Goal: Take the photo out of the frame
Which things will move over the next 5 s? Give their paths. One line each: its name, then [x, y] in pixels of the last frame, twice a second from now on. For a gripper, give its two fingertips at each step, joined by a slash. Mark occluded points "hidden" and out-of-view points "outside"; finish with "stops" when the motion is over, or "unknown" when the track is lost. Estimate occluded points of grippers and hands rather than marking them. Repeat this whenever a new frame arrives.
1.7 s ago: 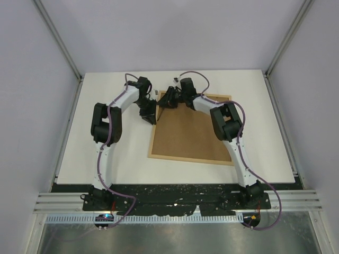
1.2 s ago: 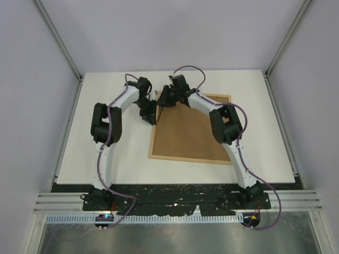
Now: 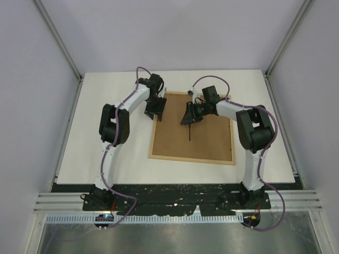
red-handled screwdriver: [190, 123] [190, 123] [191, 124] [190, 124] [190, 125] [189, 124] [191, 112] [194, 100] [193, 100] [193, 104] [189, 110]
robot's left gripper: [153, 119]/[160, 120] [153, 119]/[159, 120] [154, 119]/[159, 120] [155, 119]/[158, 120] [155, 121]/[157, 121] [156, 123]/[157, 122] [163, 110]/[168, 109] [183, 116]/[186, 114] [188, 113]/[190, 112] [191, 114]/[191, 113] [183, 120]/[183, 120]
robot's right gripper: [182, 123]/[184, 123] [182, 125]/[185, 124] [182, 125]/[184, 124] [182, 125]/[184, 124] [181, 126]/[183, 125] [180, 126]/[182, 126] [182, 108]/[183, 109] [184, 93]/[184, 94] [184, 95]/[184, 96] [184, 96]/[184, 97] [185, 105]/[187, 106]

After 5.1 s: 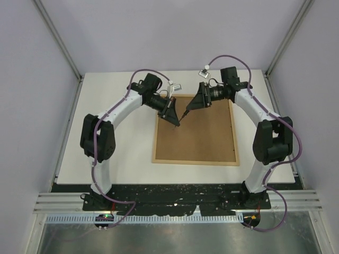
red-handled screwdriver: [187, 112] [183, 118] [187, 124] [185, 127] [184, 128] [182, 130] [183, 130] [187, 112] [181, 100] [175, 101] [174, 100]
robot's left gripper: [179, 125]/[179, 125] [177, 130]/[177, 130] [181, 135]/[181, 135] [180, 137]/[180, 137] [180, 139]/[180, 139] [178, 140]/[178, 140] [171, 133]/[175, 135] [149, 109]/[158, 110] [152, 113]/[159, 112] [156, 115]/[160, 114] [157, 116]/[160, 116]
robot's right gripper: [187, 109]/[189, 109] [185, 121]/[187, 120] [183, 124]/[184, 123] [182, 127]/[182, 126] [181, 129]/[181, 128] [181, 131]/[181, 130] [180, 132]/[180, 131] [185, 105]/[187, 106] [176, 97]/[178, 98] [169, 101]/[171, 103] [170, 100]/[171, 102]

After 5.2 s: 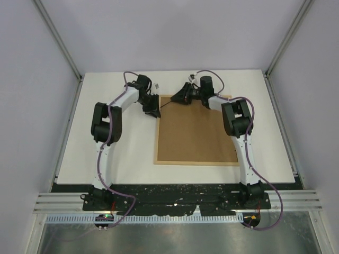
wooden picture frame: [197, 129] [197, 129] [197, 129] [197, 130] [197, 131] [198, 131] [198, 131] [198, 131] [198, 132] [198, 134] [199, 136]
red-handled screwdriver: [174, 99] [175, 101] [176, 102] [171, 101] [169, 100] [174, 103] [184, 110] [193, 117] [196, 122] [194, 126] [192, 129]
robot's left gripper: [158, 117]/[161, 117] [158, 117]/[161, 117] [159, 117]/[161, 117] [158, 118]/[160, 117] [158, 120]/[160, 120] [156, 116]/[164, 115] [152, 112]/[161, 112] [157, 114]/[165, 114] [156, 110]/[164, 111] [155, 114]/[162, 115] [154, 121]/[161, 123]
robot's right gripper: [171, 99]/[172, 101] [173, 101]/[174, 103] [173, 102]/[174, 104] [168, 100]/[170, 102] [155, 100]/[158, 100] [182, 96]/[184, 96] [190, 115]/[192, 115] [191, 118]/[193, 118] [190, 119]/[192, 119] [191, 116]/[193, 116] [186, 130]/[188, 129]

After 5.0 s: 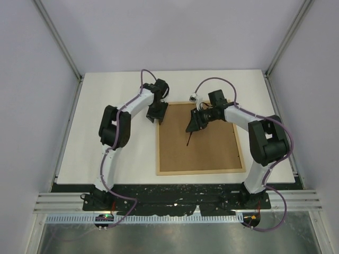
wooden picture frame: [199, 137] [198, 139] [198, 141] [198, 143] stops
red-handled screwdriver: [192, 130] [192, 136] [191, 142] [190, 147] [190, 147] [191, 145] [197, 137] [220, 128] [236, 125] [237, 135] [233, 138]
robot's left gripper: [154, 122]/[160, 124] [153, 123]/[160, 125] [155, 121]/[162, 122] [155, 122]/[160, 123] [155, 122]/[159, 123] [154, 124]/[157, 124] [149, 120]/[157, 120] [144, 91]/[157, 98] [148, 94]/[158, 105] [153, 96]/[161, 109] [150, 106]/[157, 119]
robot's right gripper: [186, 132]/[188, 130] [183, 148]/[185, 147] [184, 150]/[185, 148] [184, 150]/[185, 148] [184, 150]/[185, 148] [184, 150]/[186, 148] [190, 136]/[192, 134] [214, 132]/[217, 130] [241, 135]/[245, 132] [239, 142]/[242, 138] [234, 143]/[237, 139]

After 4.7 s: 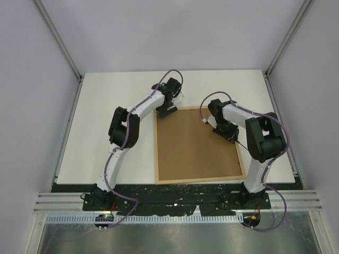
wooden picture frame: [198, 143] [198, 141] [200, 132] [199, 130] stops
red-handled screwdriver: [234, 137] [230, 129] [222, 108] [221, 98] [220, 88] [200, 97] [192, 99] [191, 100] [192, 105] [191, 114] [191, 118]
robot's left gripper: [151, 102]/[159, 115] [148, 112]/[155, 125] [147, 129]/[155, 140] [151, 140]/[159, 152] [137, 127]/[149, 140] [158, 109]/[165, 123] [181, 104]/[182, 109] [187, 110]/[187, 112] [185, 111]/[186, 111] [182, 123]/[182, 123] [181, 126]/[181, 126]
robot's right gripper: [234, 143]/[237, 139] [236, 138]/[239, 134] [223, 106]/[225, 102] [207, 98]/[208, 94] [214, 84]/[217, 80] [192, 92]/[195, 89] [186, 94]/[186, 94] [186, 94]/[185, 94] [186, 98]/[186, 96] [187, 114]/[187, 109] [186, 122]/[186, 117]

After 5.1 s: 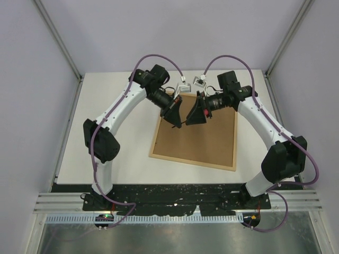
red-handled screwdriver: [191, 119] [191, 120] [189, 120] [187, 122] [184, 129] [178, 136] [175, 133] [174, 134] [172, 135] stops
robot's left gripper: [181, 126]/[181, 126] [181, 127]/[181, 127] [179, 128]/[179, 128] [177, 128]/[177, 129] [152, 118]/[159, 123] [142, 131]/[152, 136] [148, 136]/[156, 139] [151, 141]/[156, 142] [153, 143]/[155, 143] stops
robot's right gripper: [186, 124]/[186, 118] [193, 121]/[191, 117] [188, 123]/[188, 119] [185, 123]/[185, 121] [186, 129]/[187, 129] [175, 137]/[176, 139] [172, 133]/[174, 135] [171, 135]/[173, 137] [170, 136]/[172, 138] [169, 137]/[171, 139] [162, 130]/[165, 131]

